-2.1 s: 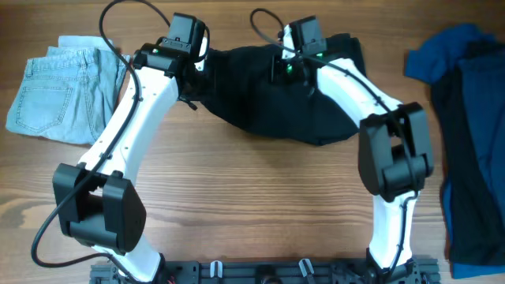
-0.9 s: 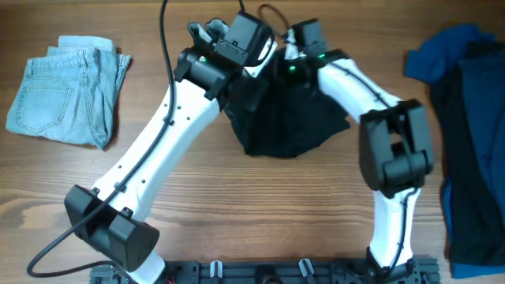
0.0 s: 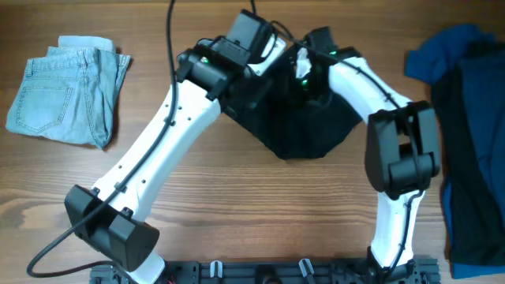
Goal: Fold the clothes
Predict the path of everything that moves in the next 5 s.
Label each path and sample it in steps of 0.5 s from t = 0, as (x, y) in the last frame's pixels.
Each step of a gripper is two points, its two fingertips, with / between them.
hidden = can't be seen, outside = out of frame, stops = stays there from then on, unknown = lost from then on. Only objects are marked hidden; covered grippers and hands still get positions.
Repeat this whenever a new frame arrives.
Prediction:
black shorts: (288, 100) (295, 107) (303, 114) (311, 121) (285, 122) (255, 122) (264, 134) (274, 141) (285, 147) stops
robot's left gripper: (249, 79)/(250, 79) (251, 80)/(251, 81) (261, 111)/(261, 111) (275, 109)/(275, 109) (226, 73)/(226, 74) (221, 80)/(222, 80) (237, 92)/(237, 93) (259, 107)/(259, 108) (309, 147)/(309, 147) (309, 112)/(333, 142) (257, 74)/(278, 85)
robot's right gripper: (281, 104)/(281, 104) (232, 123)/(232, 123) (238, 106)/(239, 106) (305, 103)/(305, 103) (243, 110)/(244, 110) (215, 78)/(215, 78) (286, 82)/(286, 82) (311, 96)/(312, 96) (311, 96)/(312, 96) (335, 71)/(338, 72) (324, 110)/(339, 110)

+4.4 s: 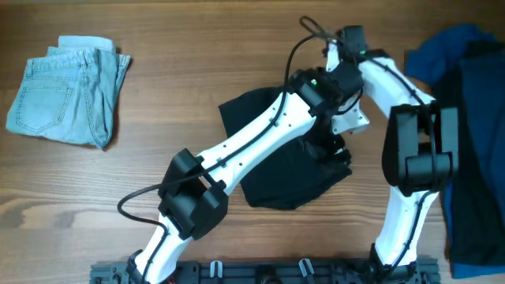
robot's left gripper: (315, 135)/(335, 168) (260, 66)/(281, 78) (218, 73)/(246, 73) (197, 74)/(226, 69) (196, 75)/(225, 71) stops
robot's right gripper: (316, 91)/(316, 91) (339, 101)/(341, 102) (317, 126)/(325, 125) (312, 132)/(321, 130) (324, 120)/(324, 120) (313, 122)/(325, 121) (310, 127)/(314, 127) (315, 122)/(315, 122) (319, 121)/(320, 121) (311, 131)/(319, 130) (315, 127)/(315, 127)

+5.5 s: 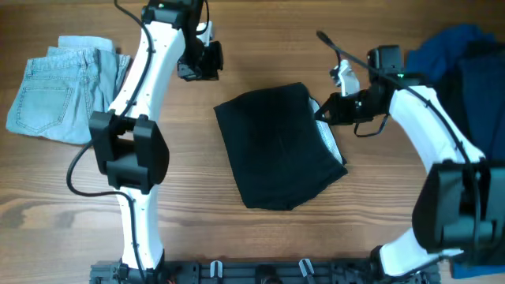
black shorts: (280, 145) (280, 145) (280, 145) (279, 143) (276, 136) (273, 123) (271, 117) (271, 117) (268, 115) (254, 104) (249, 101)
robot's left gripper: (217, 77)/(218, 77) (269, 104)/(269, 104) (273, 85)/(275, 86) (298, 100)/(299, 100) (250, 49)/(267, 49) (174, 65)/(209, 52) (177, 80)/(210, 68) (199, 73)/(232, 70) (228, 93)/(249, 100) (201, 102)/(202, 101) (164, 97)/(198, 87)
robot's right gripper: (316, 117)/(316, 117) (320, 170)/(320, 170) (317, 168)/(318, 168) (320, 171)/(320, 171) (318, 135)/(318, 135) (309, 94)/(316, 96) (307, 154)/(309, 155) (316, 103)/(349, 110) (335, 106)/(370, 115) stops

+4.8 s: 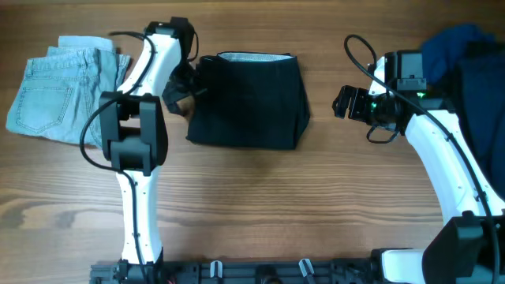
black shorts: (249, 101) (249, 101) (264, 97) (281, 96) (284, 96) (285, 97) (287, 98) (288, 98) (289, 99) (280, 96) (246, 81)
robot's left gripper: (186, 114)/(216, 99) (169, 99)/(169, 99) (201, 133)/(201, 133) (268, 141)/(278, 142) (227, 68)/(259, 76) (240, 88)/(262, 95) (244, 95)/(269, 101) (243, 75)/(276, 78) (249, 80)/(275, 83) (261, 83)/(262, 83) (219, 54)/(220, 54)

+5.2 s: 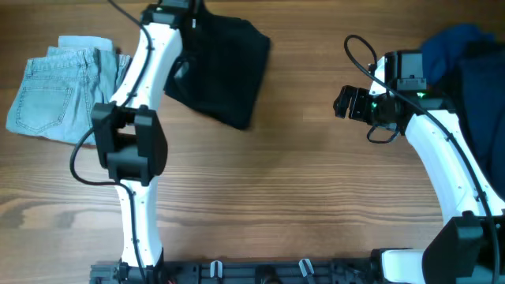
black shorts: (219, 69) (136, 43) (62, 65) (61, 75) (56, 77) (51, 77) (58, 88) (58, 93) (57, 98) (55, 99) (53, 99)
folded light blue denim shorts: (69, 92) (69, 92) (65, 96) (64, 97) (63, 98) (63, 98) (63, 98) stops
robot's left gripper: (192, 47)/(193, 47) (107, 21)/(108, 21) (16, 65)/(17, 64) outside (1, 49)/(2, 48) (15, 83)/(15, 82) (34, 134)/(37, 97) (25, 118)/(27, 114) (73, 130)/(73, 130) (26, 99)/(26, 99) (9, 139)/(9, 139)

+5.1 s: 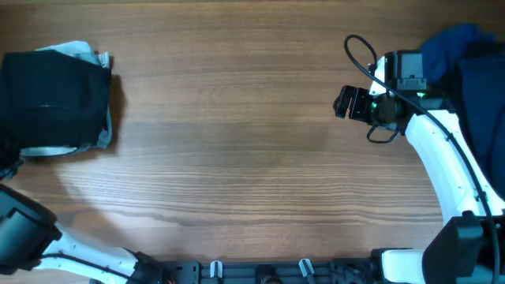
robot's left gripper: (14, 145)/(14, 145) (12, 48)/(12, 48) (70, 84)/(70, 84) (29, 81)/(29, 81) (23, 101)/(23, 101) (66, 103)/(66, 103) (103, 112)/(103, 112) (103, 75)/(121, 48) stops
robot's right gripper: (336, 105)/(372, 114) (336, 105)/(372, 114) (336, 105)/(372, 114) (336, 105)/(372, 114) (336, 105)/(372, 114) (336, 105)/(372, 114) (336, 105)/(372, 114) (336, 105)/(372, 114) (338, 103)/(375, 112) (379, 98)/(426, 103) (367, 135)/(400, 134)

